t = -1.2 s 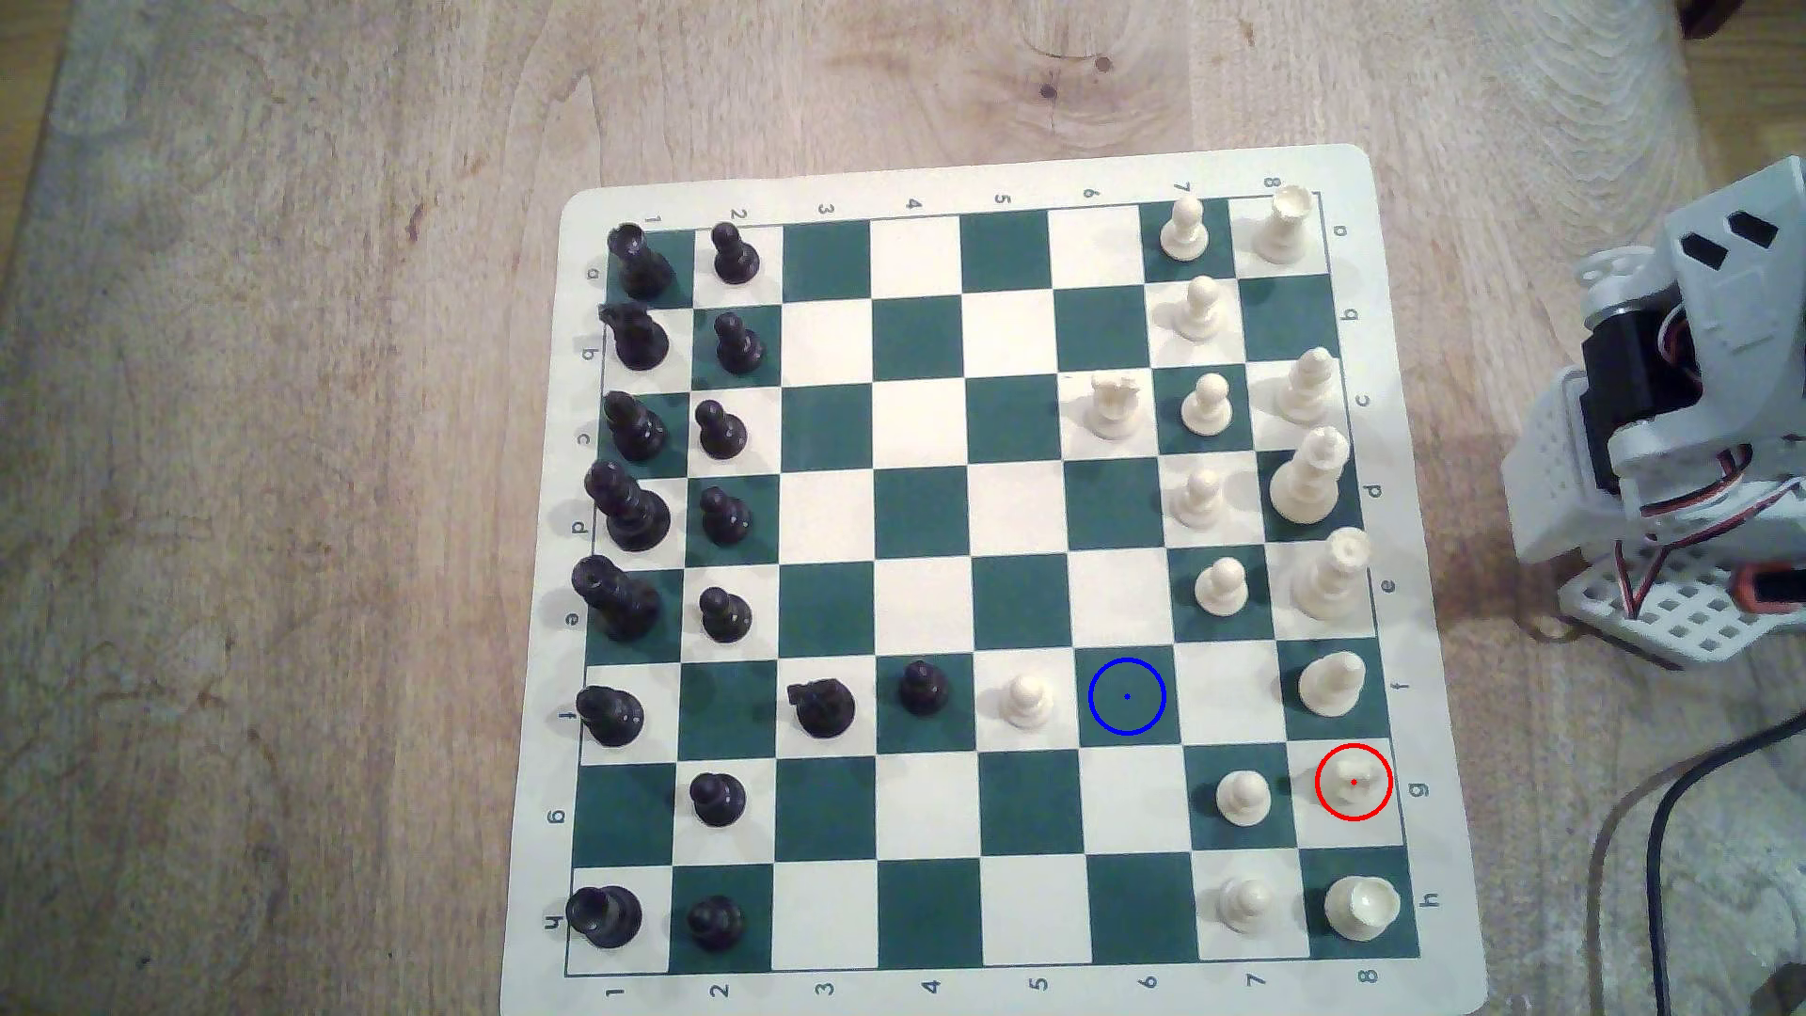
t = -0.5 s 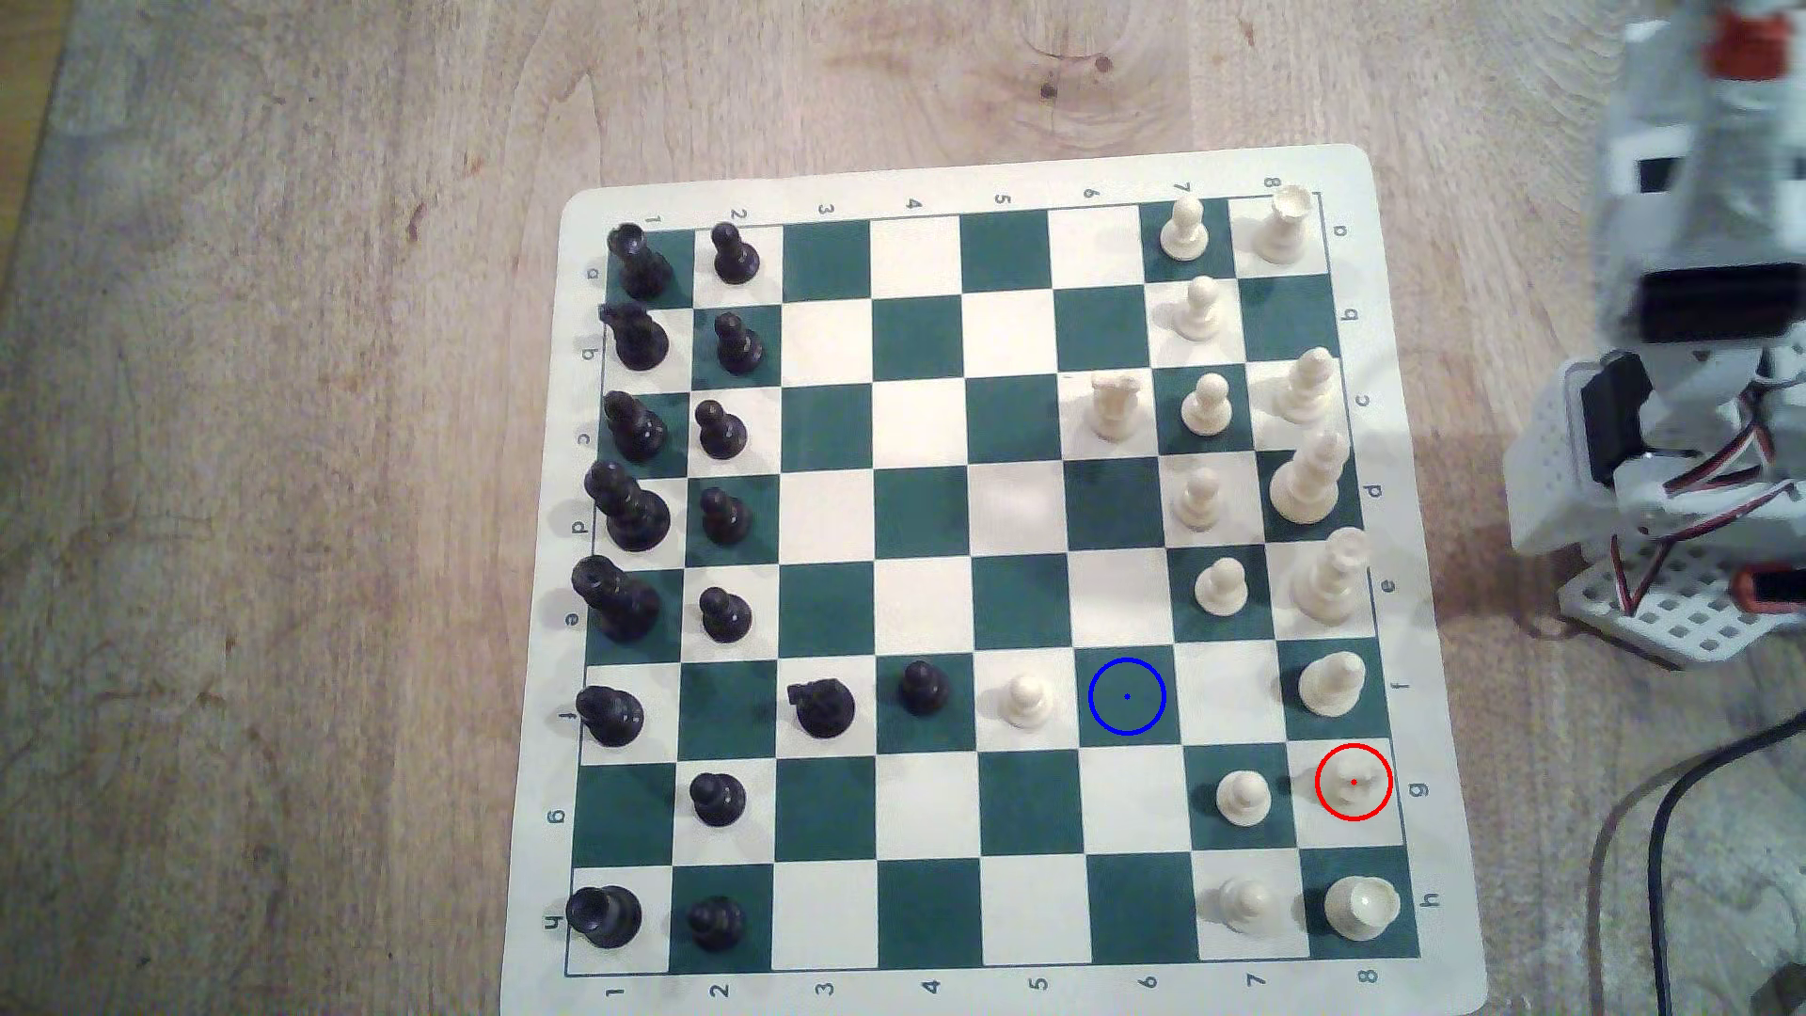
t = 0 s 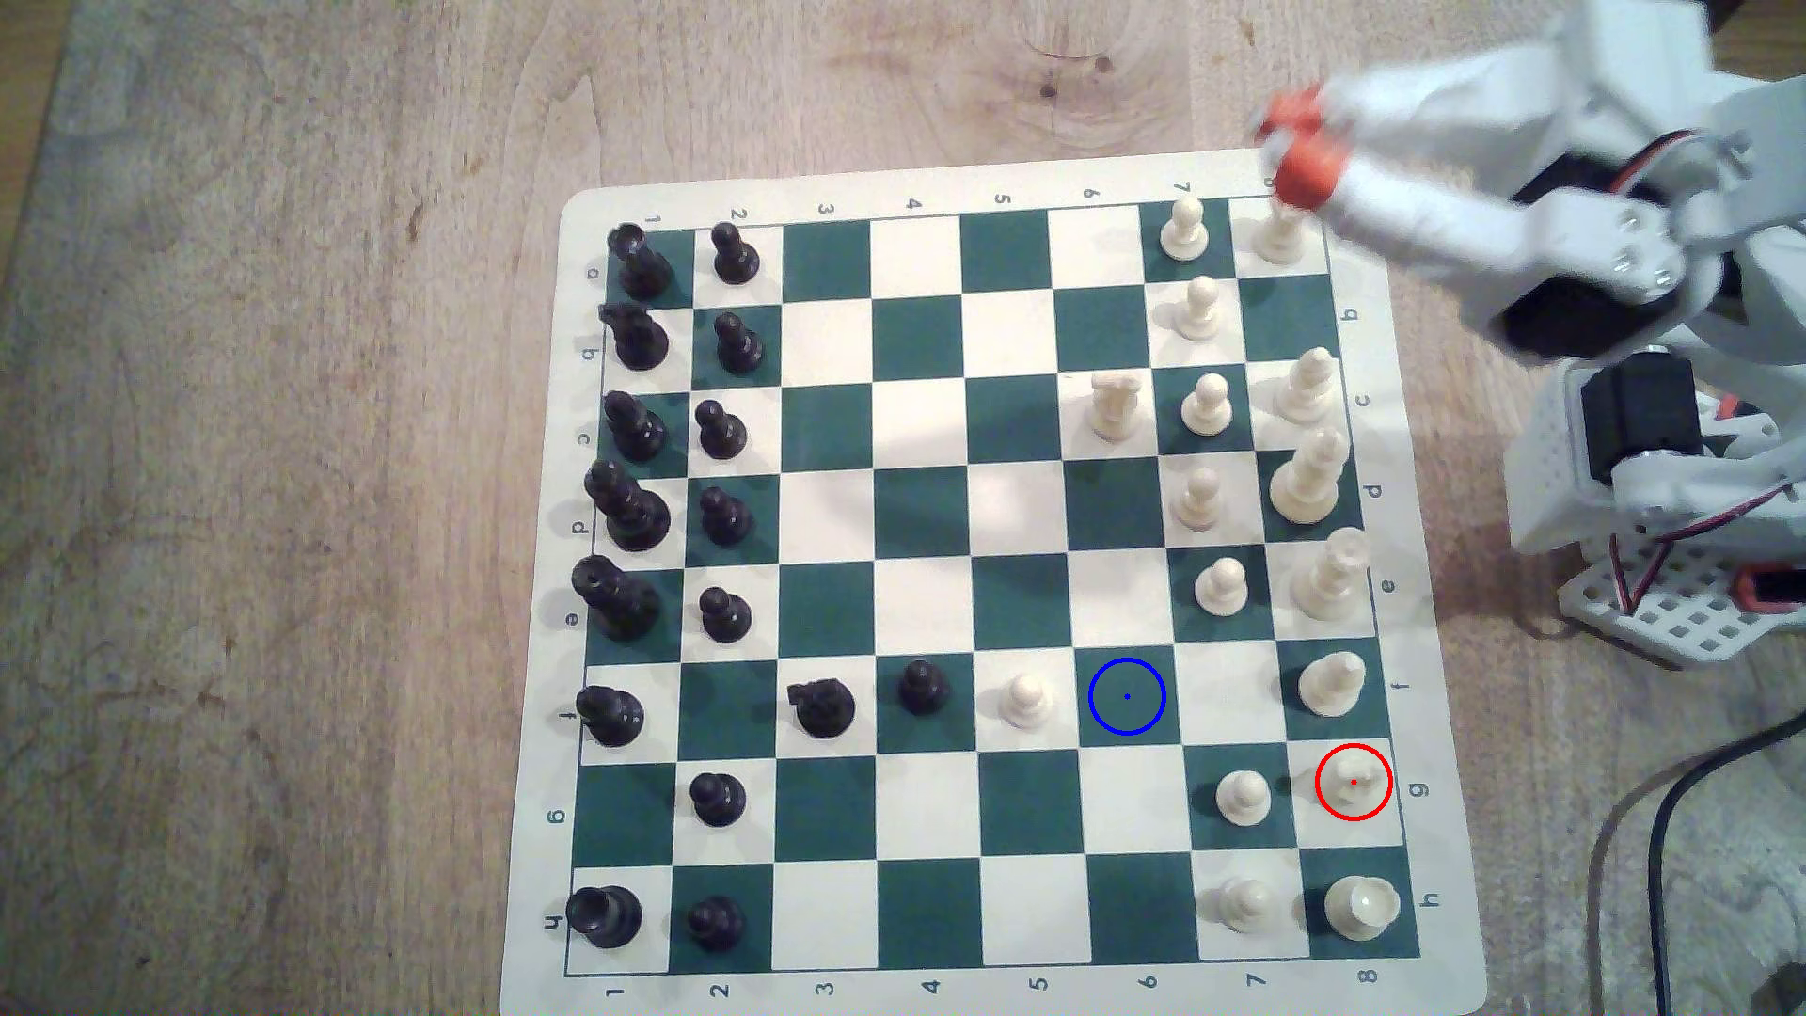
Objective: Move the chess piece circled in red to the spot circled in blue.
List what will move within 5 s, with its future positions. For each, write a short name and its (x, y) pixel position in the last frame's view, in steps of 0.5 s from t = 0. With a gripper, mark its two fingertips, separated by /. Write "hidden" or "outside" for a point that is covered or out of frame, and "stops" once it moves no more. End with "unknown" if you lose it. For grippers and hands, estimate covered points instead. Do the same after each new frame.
white knight chess piece: (1352, 776) (1352, 776) (1352, 776) (1352, 776) (1352, 776) (1352, 776) (1352, 776) (1352, 776) (1352, 776) (1355, 771) (1295, 741)
gripper: (1210, 175)/(1210, 176) (1266, 365)/(1266, 365) (1332, 505)/(1339, 542) (1361, 597)/(1371, 646) (1372, 669)/(1396, 737) (1361, 726)/(1387, 794) (1349, 744)/(1366, 789) (1349, 767)/(1366, 809) (1356, 777)/(1369, 806) (1367, 764)/(1371, 772) (1339, 740)/(1343, 748)

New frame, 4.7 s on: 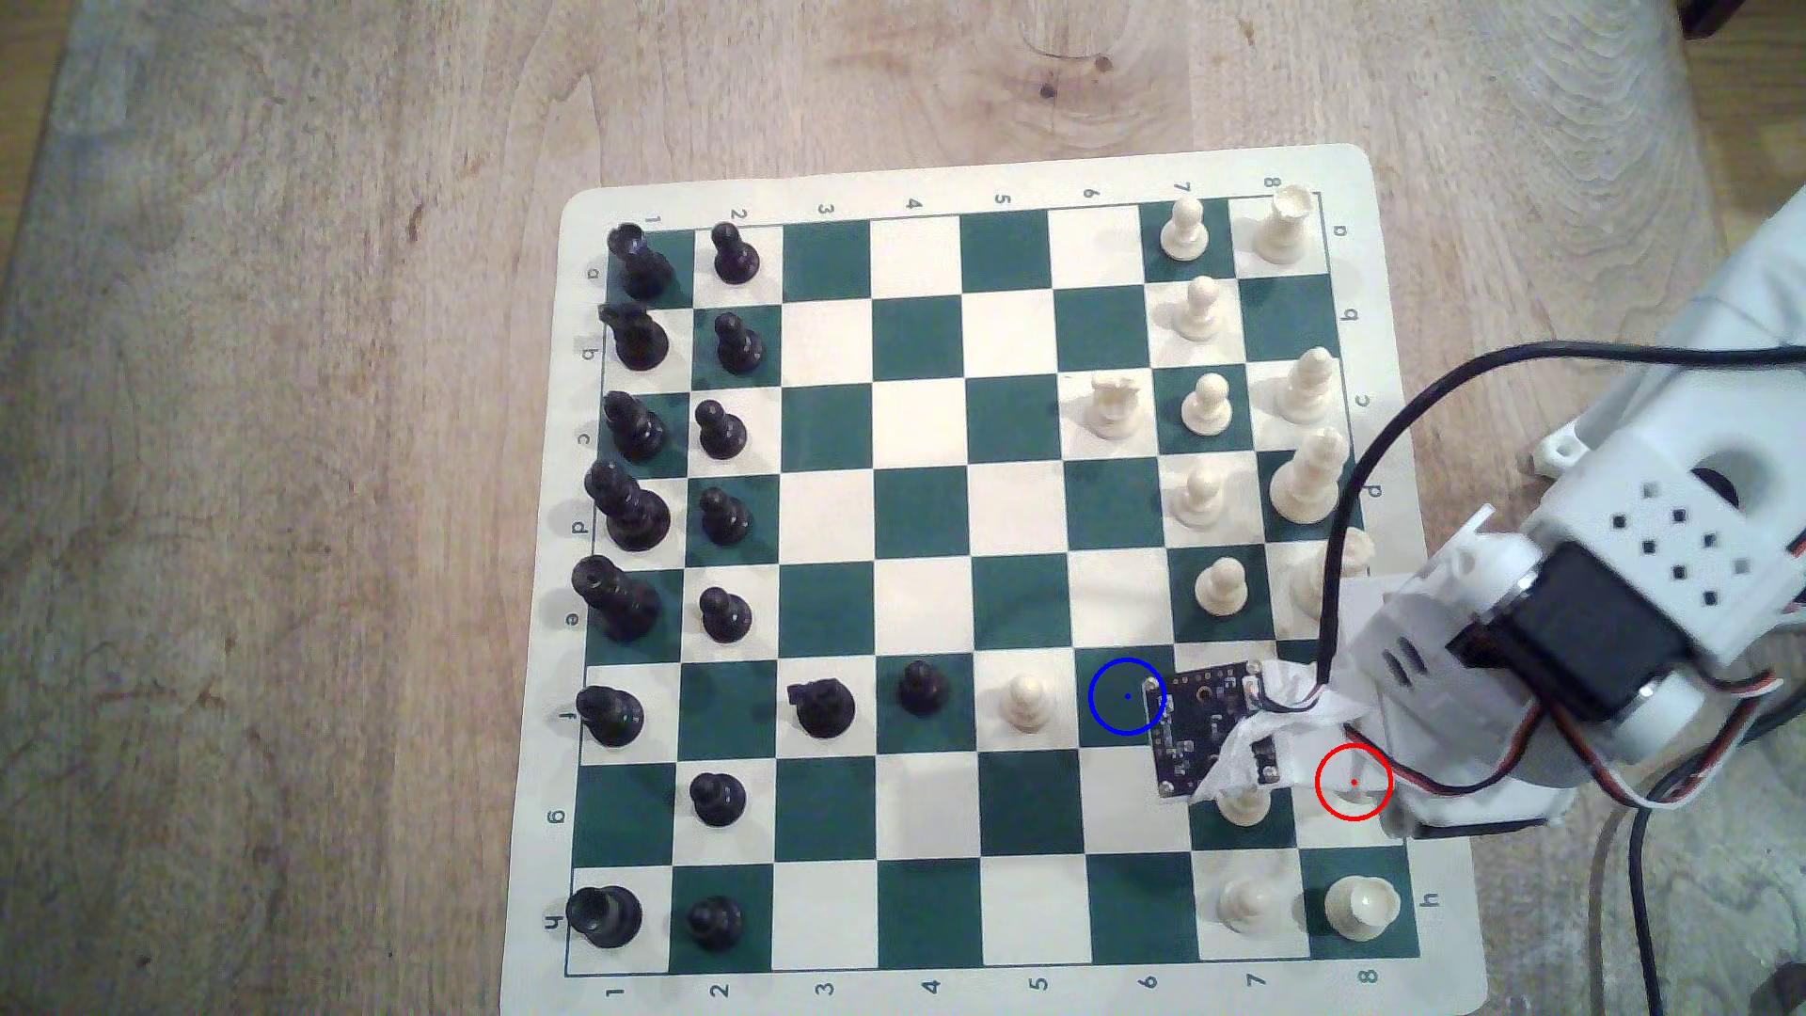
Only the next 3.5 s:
white knight chess piece: (1357, 768) (1253, 722) (1175, 701) (1128, 689) stops
gripper: (1369, 759)/(1373, 768) (1262, 700)/(1265, 709) (1148, 693)/(1150, 701) (1135, 678)/(1136, 686) (1131, 688)/(1133, 696) (1136, 675)/(1144, 718) (1158, 656)/(1179, 779) (1106, 553)/(1123, 650)

